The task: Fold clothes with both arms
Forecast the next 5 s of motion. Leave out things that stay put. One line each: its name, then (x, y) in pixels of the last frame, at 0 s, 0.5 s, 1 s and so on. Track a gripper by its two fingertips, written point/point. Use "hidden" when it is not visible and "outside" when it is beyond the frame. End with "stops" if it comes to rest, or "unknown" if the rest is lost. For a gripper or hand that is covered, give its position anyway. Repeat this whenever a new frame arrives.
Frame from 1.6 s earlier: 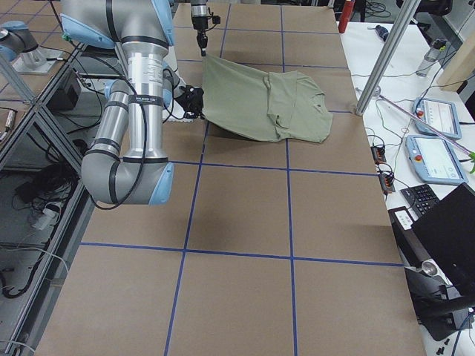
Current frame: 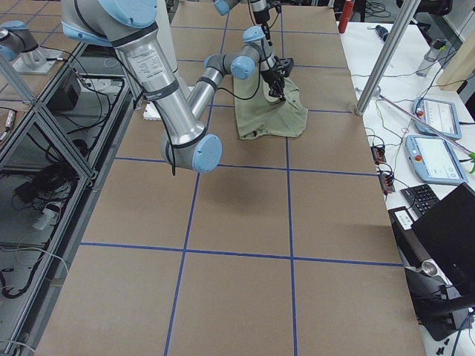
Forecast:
olive green shirt: (269, 102) (270, 104) (271, 105) (272, 105) (272, 105) (272, 105) (272, 105) (272, 105) (272, 105) (273, 100) (273, 93)
robot's left gripper: (268, 47)/(268, 47) (281, 55)/(281, 55) (287, 63)/(288, 64) (284, 58)/(285, 63) (257, 58)/(257, 63) (240, 69)/(241, 72) (239, 72)/(240, 74) (240, 73)/(240, 75) (241, 76)/(241, 76) (242, 70)/(242, 71) (267, 55)/(267, 55)
robot's right gripper: (282, 100)/(282, 101) (296, 111)/(296, 111) (301, 121)/(301, 122) (302, 114)/(300, 122) (301, 108)/(298, 120) stops

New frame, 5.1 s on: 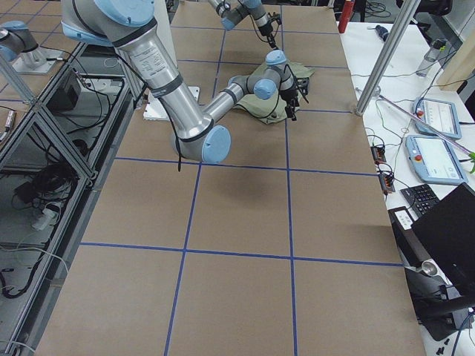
olive green shirt: (273, 91) (287, 82) (301, 74) stops
robot's left gripper: (276, 53)/(276, 53) (314, 54)/(314, 55) (315, 42)/(315, 42) (307, 37)/(304, 42) (302, 32)/(298, 40) stops
robot's right gripper: (297, 107)/(295, 120) (294, 105)/(292, 118) (292, 102)/(290, 115) (294, 95)/(291, 108) (302, 82)/(298, 95) (300, 86)/(298, 96) (296, 91)/(295, 99) (295, 92)/(294, 100) (294, 94)/(293, 99) stops

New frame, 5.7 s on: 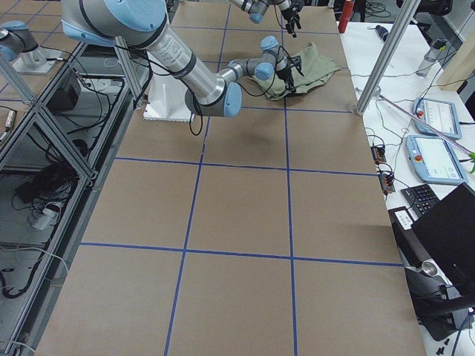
olive green shirt: (303, 72) (290, 82) (278, 93) (272, 97) (268, 99) (264, 100) stops
robot's right gripper: (294, 92)/(294, 93) (281, 100)/(281, 100) (252, 104)/(252, 104) (237, 110)/(237, 110) (231, 110)/(231, 111) (239, 99)/(239, 107) (246, 95)/(248, 104) (245, 104)/(248, 110) (245, 109)/(248, 114) (246, 112)/(249, 115) (246, 116)/(247, 117)

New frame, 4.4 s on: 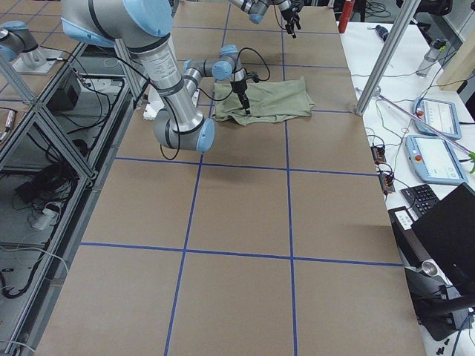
robot's right gripper: (246, 111)/(249, 114) (247, 114)/(247, 115) (244, 121)/(246, 123) (242, 101)/(246, 109) (233, 106)/(235, 113) (231, 113)/(232, 119) (230, 119)/(232, 123) (226, 125)/(228, 130) (240, 107)/(242, 115) (264, 98)/(267, 106) (265, 108)/(269, 115)

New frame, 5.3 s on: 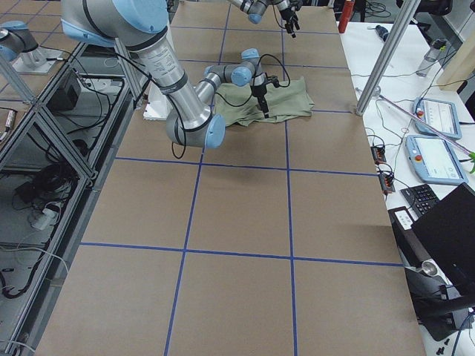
robot's left gripper: (298, 31)/(294, 39) (298, 31)/(294, 39) (297, 31)/(293, 39) (295, 31)/(291, 38) (280, 31)/(277, 34) (255, 45)/(255, 45) (236, 69)/(240, 69) (222, 80)/(227, 82) (214, 83)/(219, 85) stops
robot's right gripper: (264, 111)/(267, 118) (267, 116)/(271, 122) (271, 125)/(275, 130) (275, 123)/(278, 128) (262, 100)/(264, 113) (250, 99)/(246, 115) (245, 98)/(238, 114) (243, 97)/(236, 114) stops

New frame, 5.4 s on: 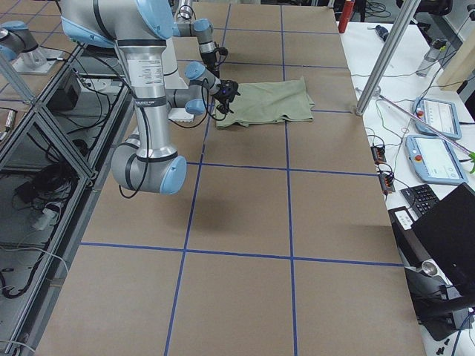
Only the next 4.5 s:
olive green shirt: (262, 102) (262, 102) (262, 102) (262, 102) (262, 102) (263, 102) (264, 101) (255, 97) (251, 98) (250, 99)
robot's left gripper: (215, 86)/(217, 87) (215, 87)/(216, 87) (216, 87)/(216, 87) (216, 87)/(216, 87) (216, 87)/(216, 87) (215, 87)/(216, 87) (215, 82)/(215, 82) (209, 62)/(209, 62) (210, 50)/(210, 50) (236, 61)/(237, 61)
robot's right gripper: (239, 96)/(233, 112) (234, 101)/(226, 115) (228, 109)/(220, 120) (225, 111)/(217, 122) (225, 110)/(218, 120) (224, 113)/(220, 118) (225, 109)/(225, 110) (217, 92)/(217, 92) (216, 80)/(216, 81) (243, 84)/(243, 85)

